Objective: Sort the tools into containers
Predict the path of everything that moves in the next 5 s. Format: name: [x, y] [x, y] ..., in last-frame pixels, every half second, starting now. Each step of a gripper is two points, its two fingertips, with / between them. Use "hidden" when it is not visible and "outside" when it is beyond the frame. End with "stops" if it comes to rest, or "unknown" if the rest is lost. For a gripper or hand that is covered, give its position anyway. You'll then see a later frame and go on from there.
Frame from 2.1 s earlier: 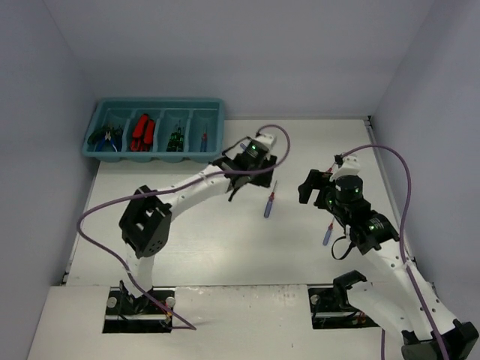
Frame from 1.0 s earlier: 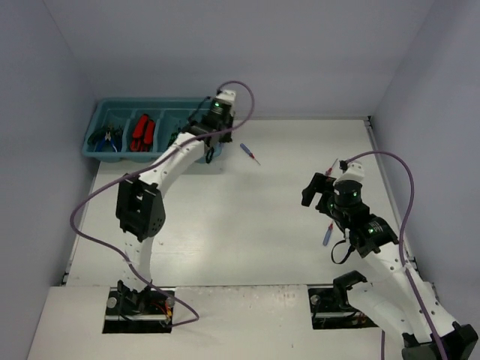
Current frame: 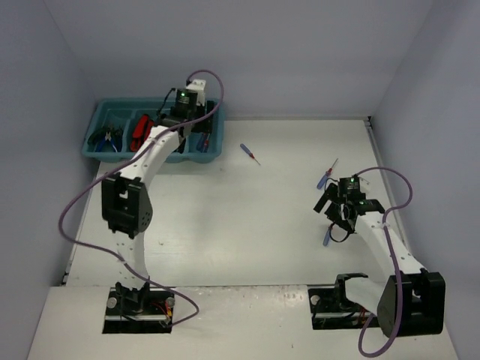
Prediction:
blue and red screwdriver: [329, 232] [329, 232] [321, 228] hidden [231, 126] [207, 138] [198, 143] stops
blue and red screwdriver: [326, 175] [326, 175] [326, 175] [326, 175] [326, 175] [326, 175] [326, 175] [326, 175] [326, 175] [291, 151] [220, 118]
robot's left gripper: [193, 124]/[212, 126] [184, 143]/[204, 143] [176, 152]/[197, 153] [171, 163]/[192, 164] [155, 178]/[178, 179] [145, 191]/[169, 191] [145, 192]/[169, 192] [148, 192]/[171, 192] [148, 192]/[171, 192] [149, 193]/[172, 192] [148, 196]/[171, 196]
robot's right gripper: [318, 210]/[340, 224] [316, 223]/[334, 237] [315, 230]/[326, 237] [298, 210]/[301, 211] [226, 136]/[229, 137] [198, 139]/[212, 140] [258, 125]/[276, 130] [318, 167]/[333, 176] [324, 182]/[328, 184] [286, 155]/[290, 157] [218, 129]/[222, 130]

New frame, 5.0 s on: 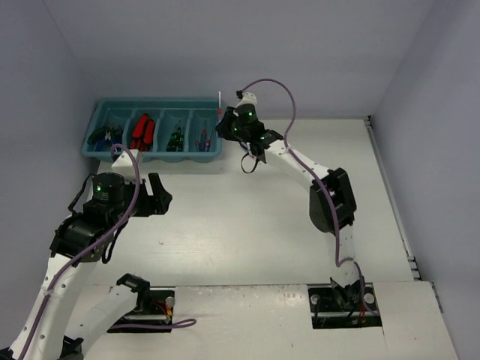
blue and red screwdriver: [220, 118] [205, 135] [200, 139] stops
blue and red screwdriver: [249, 152] hidden [249, 152] [249, 152] [249, 152] [248, 153] [248, 177] [243, 189] [242, 193] [242, 197] [241, 199]
robot's left gripper: [148, 196]/[171, 196] [148, 199]/[170, 198] [149, 199]/[172, 198] [153, 199]/[175, 198] [155, 200]/[177, 199] [156, 200]/[178, 199] [160, 198]/[181, 202] [187, 182]/[200, 198] [221, 184]/[224, 205] [225, 186]/[228, 205] [226, 191]/[227, 201]
robot's right gripper: [217, 129]/[222, 130] [197, 140]/[210, 141] [232, 127]/[246, 127] [248, 148]/[262, 146] [247, 156]/[260, 153] [247, 156]/[253, 154] [247, 176]/[250, 175] [245, 192]/[248, 189] [240, 193]/[242, 190] [239, 198]/[240, 195] [239, 200]/[240, 197]

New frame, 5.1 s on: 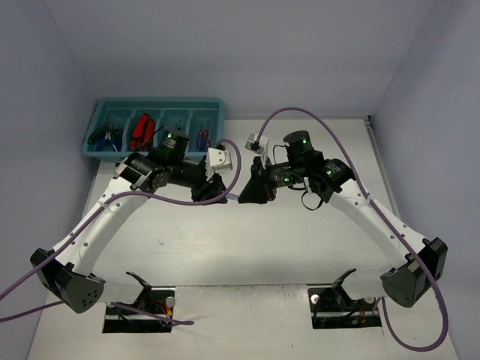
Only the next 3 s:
blue and red screwdriver: [241, 199] [241, 200] [239, 197] [209, 155] [208, 139] stops
robot's left gripper: [226, 192]/[228, 202] [228, 202]/[229, 207] [226, 203]/[227, 208] [205, 171]/[209, 174] [202, 127]/[207, 128] [195, 128]/[213, 129] [159, 124]/[187, 125]
robot's right gripper: [238, 200]/[239, 197] [238, 201]/[239, 198] [236, 205]/[242, 190] [275, 164]/[297, 154] [297, 169]/[323, 163] [302, 170]/[333, 165] [322, 159]/[358, 158]

